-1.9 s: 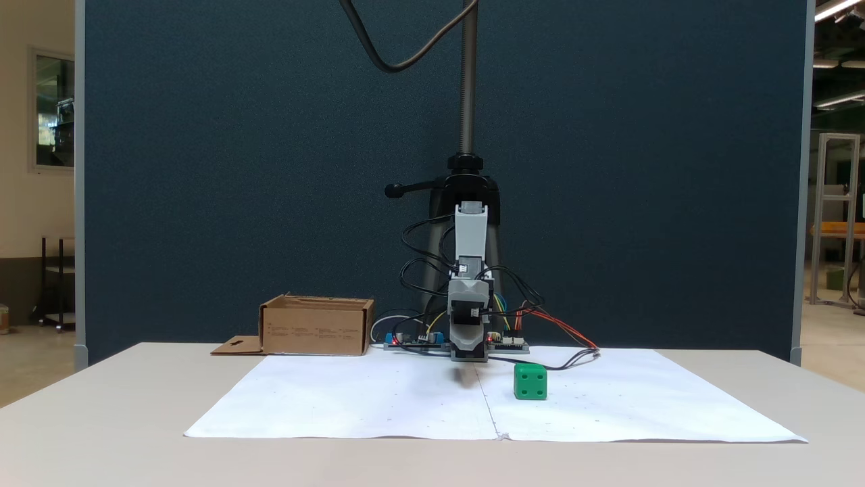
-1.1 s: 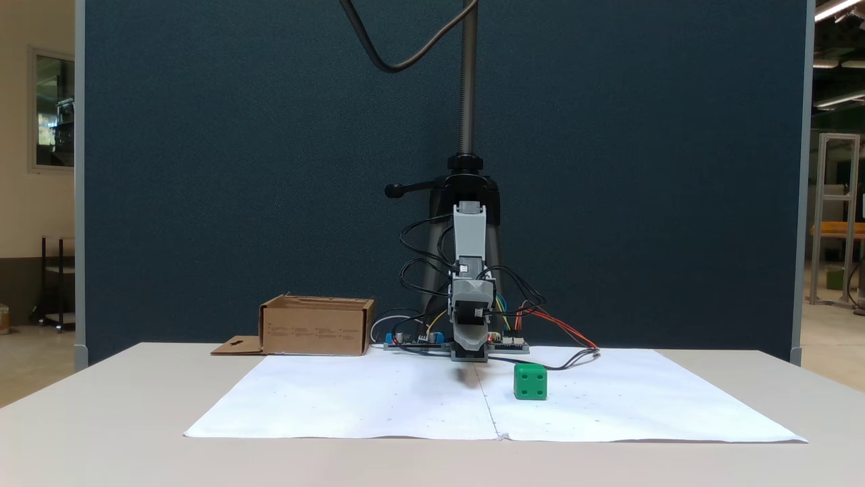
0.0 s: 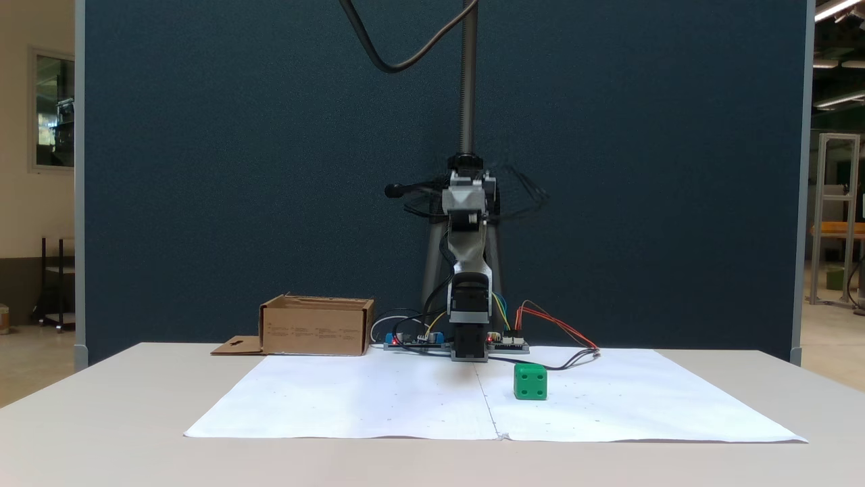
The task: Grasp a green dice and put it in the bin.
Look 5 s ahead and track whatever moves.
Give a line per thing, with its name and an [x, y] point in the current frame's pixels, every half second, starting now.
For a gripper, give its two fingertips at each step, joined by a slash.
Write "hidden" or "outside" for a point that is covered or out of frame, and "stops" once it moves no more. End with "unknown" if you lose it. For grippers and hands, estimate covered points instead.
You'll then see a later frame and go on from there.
green dice: [530, 381] [530, 381] [530, 381] [530, 381] [530, 381] [530, 381] [530, 381] [530, 381] [530, 381] [530, 381] [504, 356]
robot gripper: [462, 252]/[462, 260] [465, 245]/[470, 265] [484, 271]/[487, 283] [503, 296]/[503, 301] [522, 322]/[519, 319] [522, 346]/[520, 343] [523, 372]/[520, 368] [522, 391]/[520, 383] [524, 400]/[523, 390] [526, 400]/[525, 391] [497, 374]/[502, 368]

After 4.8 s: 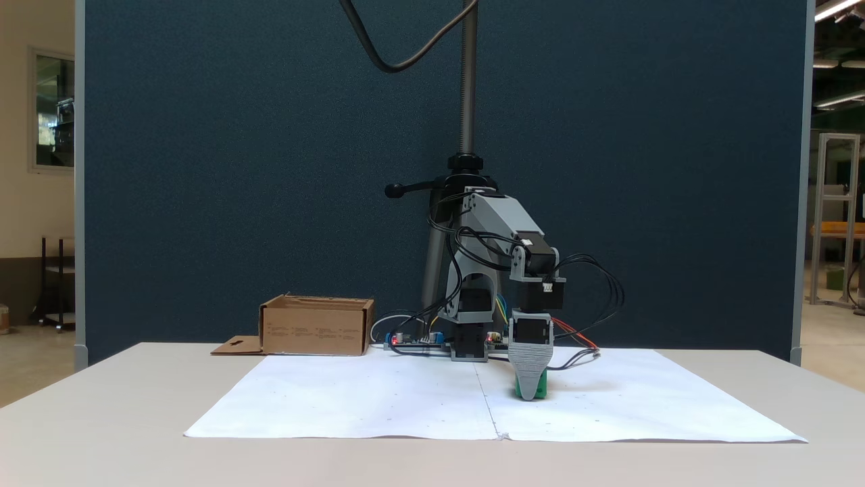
green dice: [530, 381] [465, 318] [400, 254] [328, 248] [331, 254] hidden hidden hidden hidden hidden hidden
robot gripper: [527, 400]/[526, 392] [453, 333]/[468, 331] [378, 266]/[409, 271] [307, 256]/[339, 263] [314, 262]/[345, 268] [298, 261]/[341, 274] [295, 244]/[339, 264] [333, 217]/[371, 248] [431, 199]/[444, 239] [469, 237]/[470, 277] [464, 279]/[466, 322]

